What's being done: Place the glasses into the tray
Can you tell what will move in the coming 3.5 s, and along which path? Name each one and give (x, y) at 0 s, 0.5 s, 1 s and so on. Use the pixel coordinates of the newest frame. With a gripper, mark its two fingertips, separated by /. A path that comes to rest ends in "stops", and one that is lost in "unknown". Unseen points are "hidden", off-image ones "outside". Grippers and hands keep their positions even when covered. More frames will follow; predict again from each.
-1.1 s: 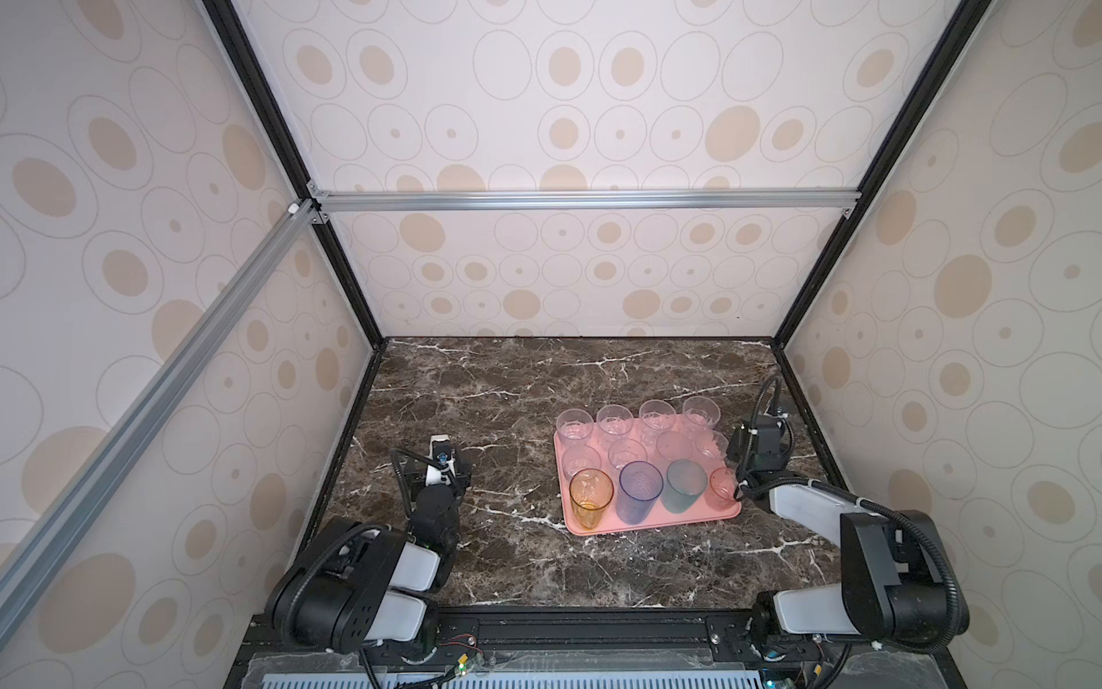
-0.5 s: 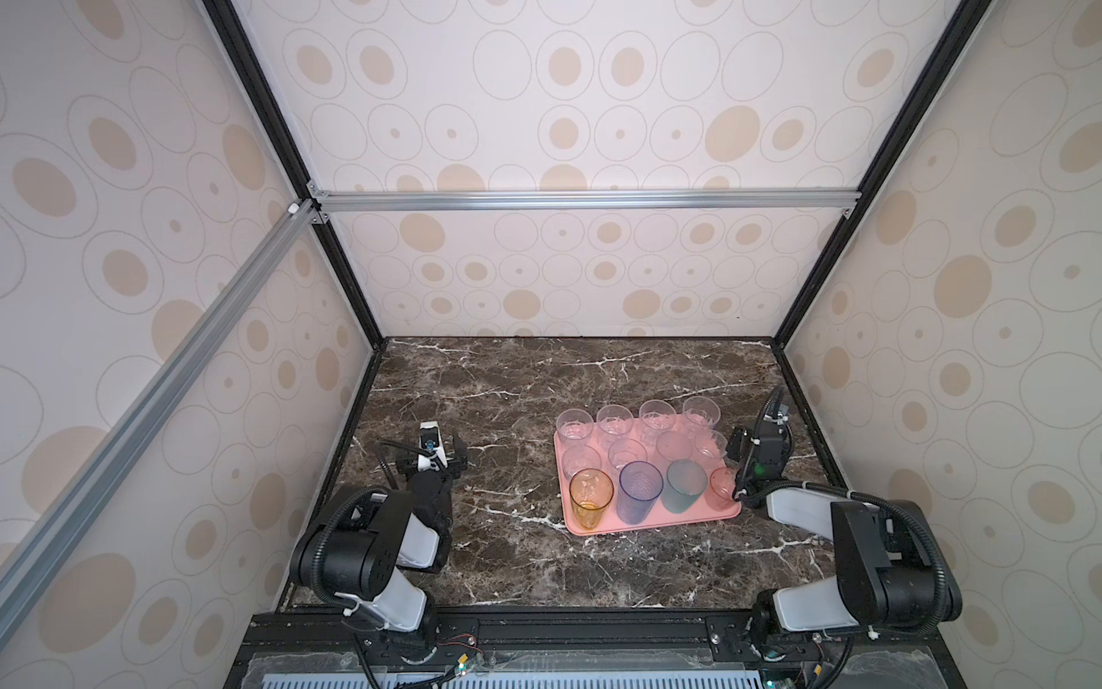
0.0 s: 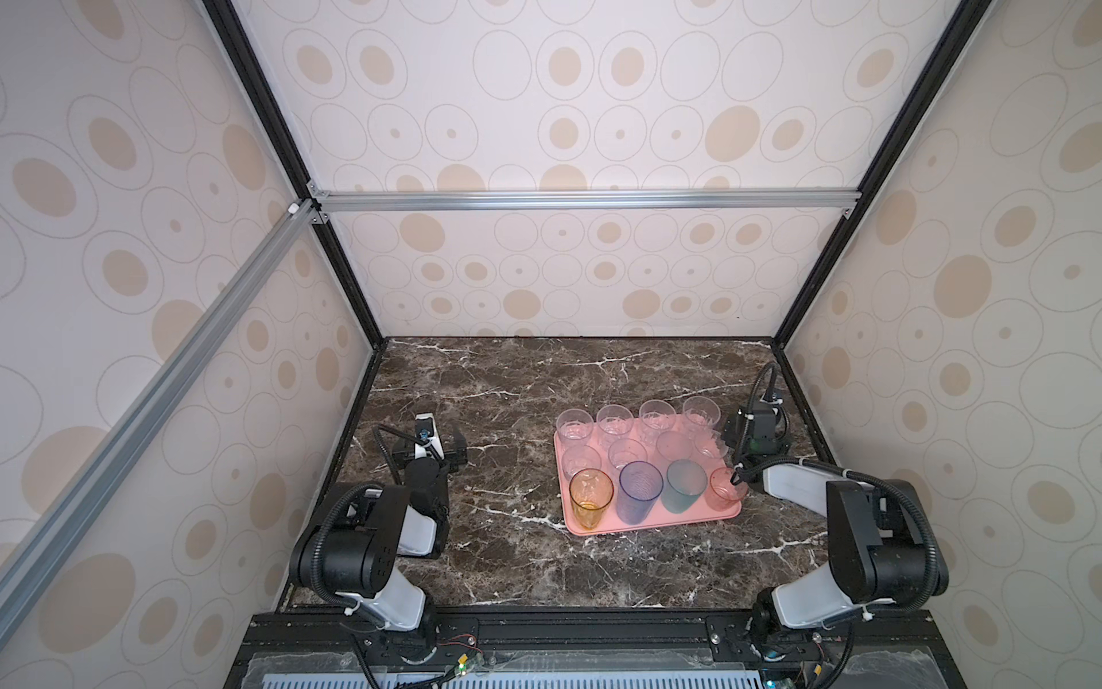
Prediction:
robot's right gripper: (742, 417)/(779, 432) (746, 419)/(782, 434) (753, 422)/(787, 438) (760, 440)/(787, 455) (752, 433)/(779, 446) (735, 427)/(771, 438) (732, 426)/(775, 439) (718, 427)/(761, 435)

